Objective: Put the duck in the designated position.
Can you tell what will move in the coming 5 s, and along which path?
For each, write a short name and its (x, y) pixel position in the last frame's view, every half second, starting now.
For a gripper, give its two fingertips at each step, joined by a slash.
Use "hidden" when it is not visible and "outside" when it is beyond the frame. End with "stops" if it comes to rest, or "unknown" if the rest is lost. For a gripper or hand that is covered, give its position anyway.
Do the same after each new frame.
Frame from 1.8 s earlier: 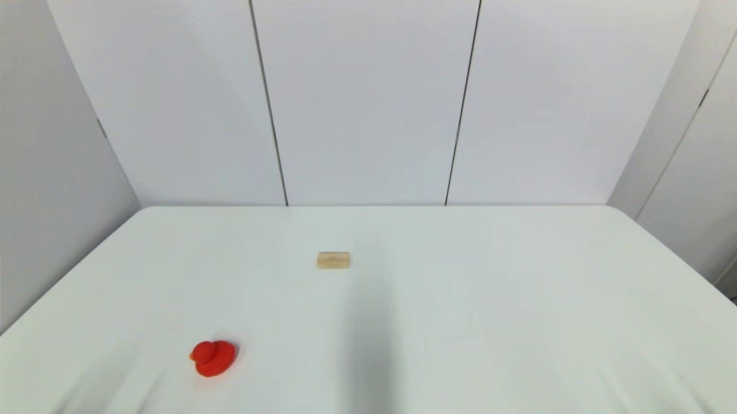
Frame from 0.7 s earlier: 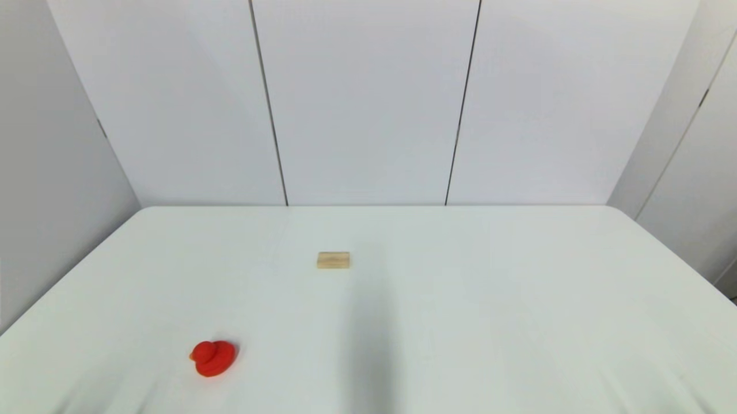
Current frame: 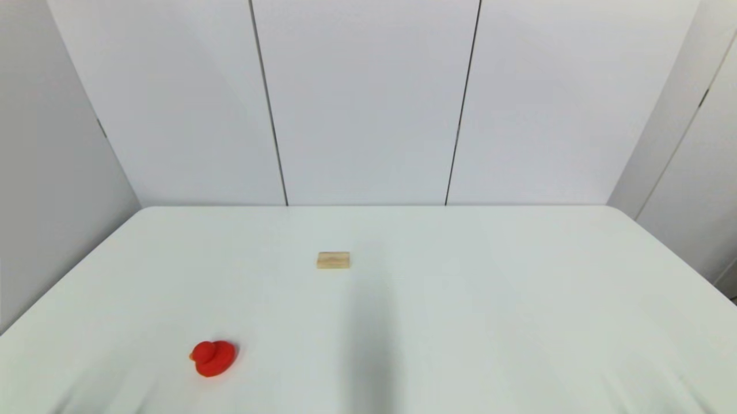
robot's left gripper: outside outside outside (5, 129)/(85, 188) (124, 224)/(138, 323) (134, 338)/outside (190, 326)/outside (179, 334)/outside (185, 334)/outside (199, 333)/(167, 413) (212, 325)/(186, 397)

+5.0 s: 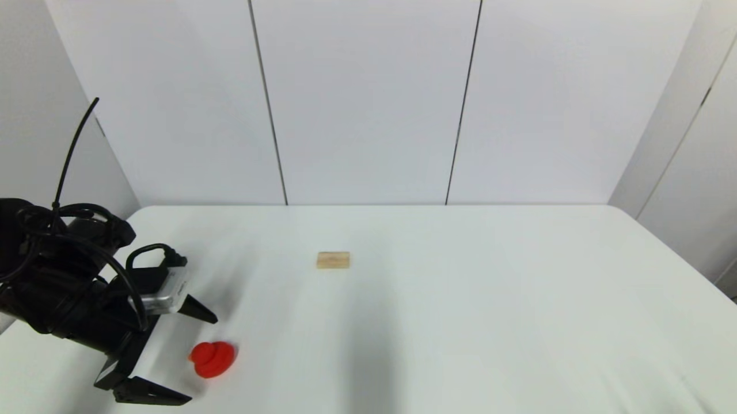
red rubber duck: (213, 358) (213, 358) (213, 358) (213, 357) (215, 351) (230, 317) (265, 253) (296, 204) (314, 213) (322, 219) (326, 223)
robot's left gripper: (212, 325)/(186, 397) (215, 329)/(191, 399) (222, 328)/(199, 396) (221, 341)/(208, 378) (220, 344)/(211, 370) (235, 309)/(229, 333) (270, 229)/(269, 248) (297, 195)/(298, 210) (313, 209)/(313, 220) (319, 214)/(320, 224) (324, 218)/(325, 227)

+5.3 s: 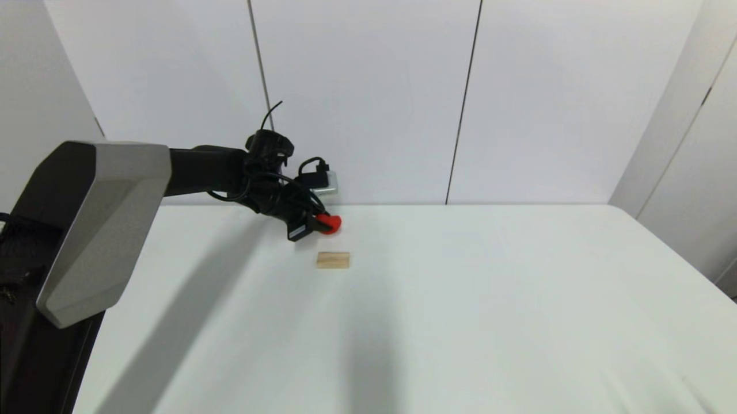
robot's left gripper: (326, 219)/(327, 228) (328, 216)/(331, 237) (325, 205)/(330, 237) (312, 170)/(323, 209) (263, 115)/(291, 160) (119, 64)/(185, 103) outside/(72, 165) outside/(30, 314) outside outside outside

